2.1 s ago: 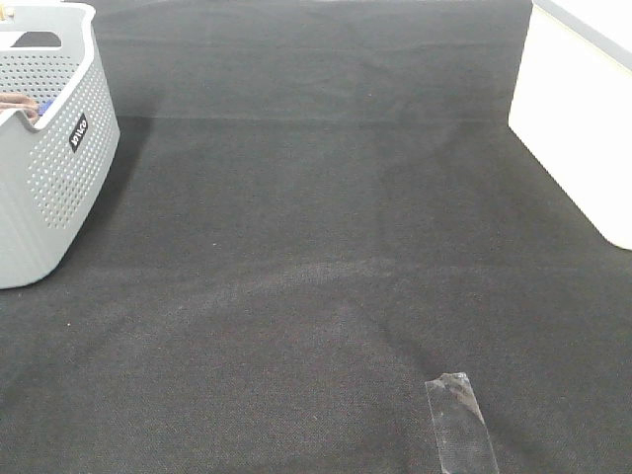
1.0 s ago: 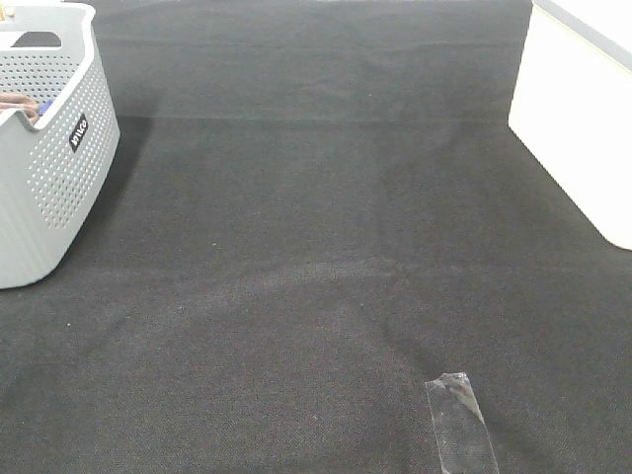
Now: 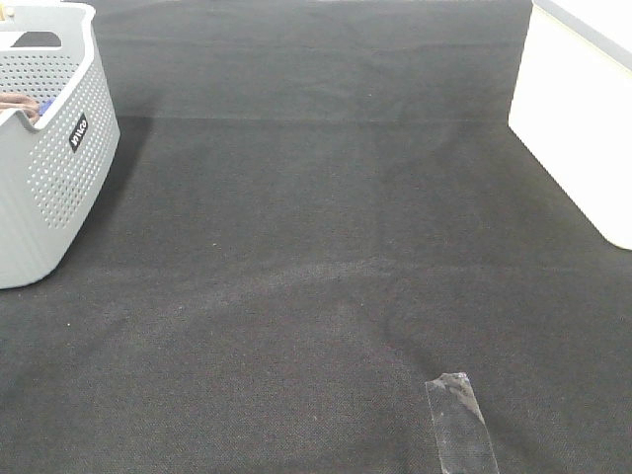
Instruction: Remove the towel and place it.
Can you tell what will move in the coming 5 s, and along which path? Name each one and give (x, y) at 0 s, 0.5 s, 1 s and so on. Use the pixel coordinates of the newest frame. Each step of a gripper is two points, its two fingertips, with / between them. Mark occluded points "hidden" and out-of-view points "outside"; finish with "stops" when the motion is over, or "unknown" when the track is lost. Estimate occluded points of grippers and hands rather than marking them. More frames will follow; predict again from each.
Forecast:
brown towel: (16, 109) (16, 109) (16, 109) (16, 109) (16, 109) (16, 108) (15, 105) (16, 101) (29, 72) (61, 53) (121, 53)

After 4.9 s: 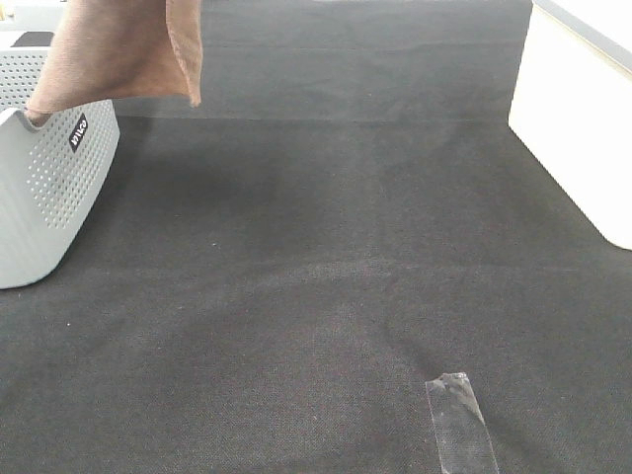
brown towel: (118, 53) (138, 52) (157, 51) (170, 51) (165, 52) (192, 54) (220, 57) (249, 64) (283, 85) (317, 106) (275, 95)
right gripper: outside outside outside (271, 93)/(286, 76) (222, 47)/(239, 44) (281, 34)/(293, 30) (340, 20)/(347, 17) (387, 10)/(390, 6) outside outside outside

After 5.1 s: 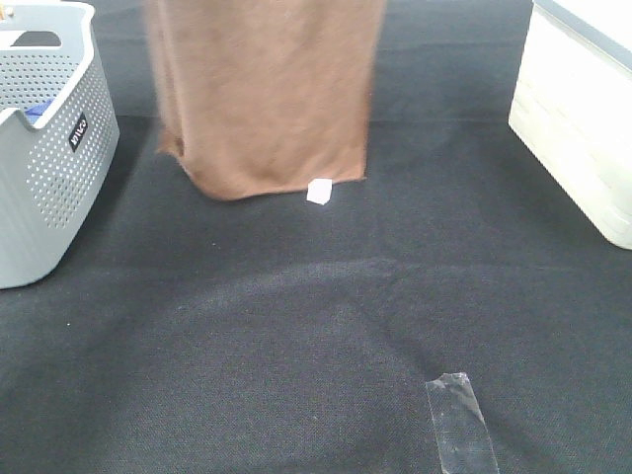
brown towel: (267, 92) (280, 83) (302, 79) (325, 76) (323, 72) (326, 71) (311, 77) (303, 131) (310, 247) (312, 302) (312, 330)

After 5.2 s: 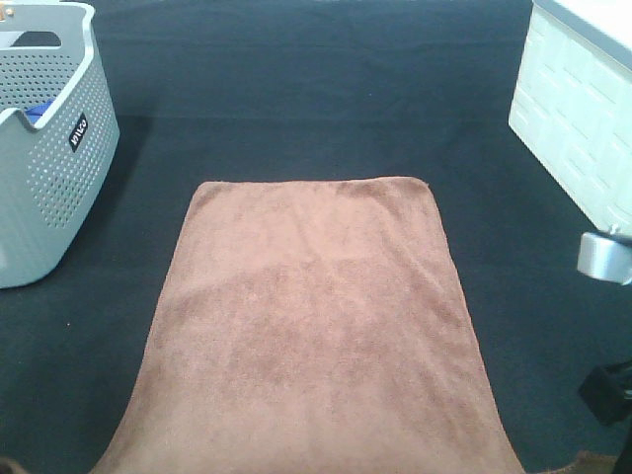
left gripper: outside outside outside outside outside (205, 193)/(147, 186) (207, 196)/(150, 193) (208, 200)/(154, 200) (209, 204)/(157, 207) (217, 206)/(177, 206) (224, 207)/(196, 205)
right gripper: outside outside outside outside outside (508, 183)/(572, 196) (476, 187)/(536, 197) (442, 191)/(498, 198) (409, 196)/(460, 199) (387, 196)/(436, 194) (365, 196)/(412, 188)

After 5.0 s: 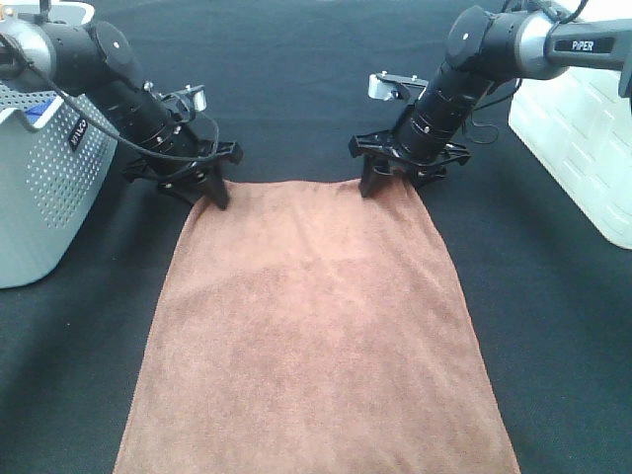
brown towel: (314, 341) (314, 340) (310, 322) (309, 305) (310, 293) (310, 292) (311, 296) (311, 303) (311, 307) stops
left gripper: (224, 207)/(196, 205) (211, 208)/(207, 207) (208, 158)/(204, 157) (205, 117)/(201, 116) (204, 94)/(200, 93) (205, 92)/(201, 92) (208, 102)/(204, 102) (210, 115)/(206, 115) (212, 120)/(208, 120) stops
right gripper: (365, 196)/(412, 188) (389, 195)/(394, 192) (383, 148)/(388, 145) (382, 108)/(387, 105) (383, 80)/(387, 79) (381, 77)/(386, 76) (380, 88)/(385, 87) (377, 103)/(382, 102) (377, 112)/(382, 111) (381, 113)/(389, 112) (378, 118)/(390, 119)

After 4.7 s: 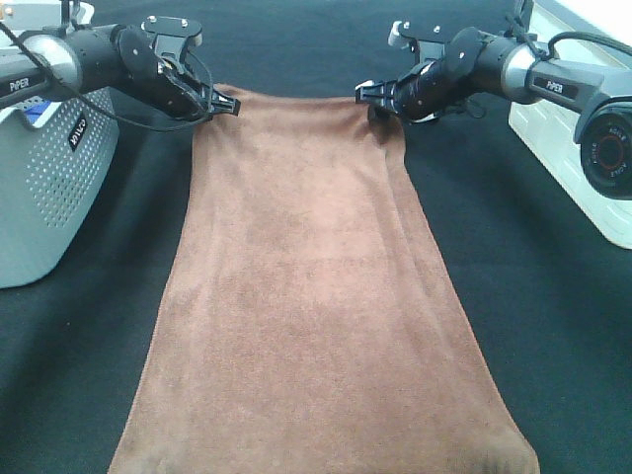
left gripper: (211, 120)/(207, 120) (211, 123)/(207, 123) (216, 124)/(206, 126) (217, 119)/(205, 120) (218, 119)/(206, 120) (218, 105)/(202, 103) (188, 42)/(115, 35) outside outside outside outside
right gripper: (375, 117)/(387, 118) (380, 119)/(392, 121) (385, 112)/(396, 113) (385, 127)/(395, 128) (393, 133)/(403, 134) (386, 70)/(401, 71) (411, 27)/(456, 28) outside outside outside outside

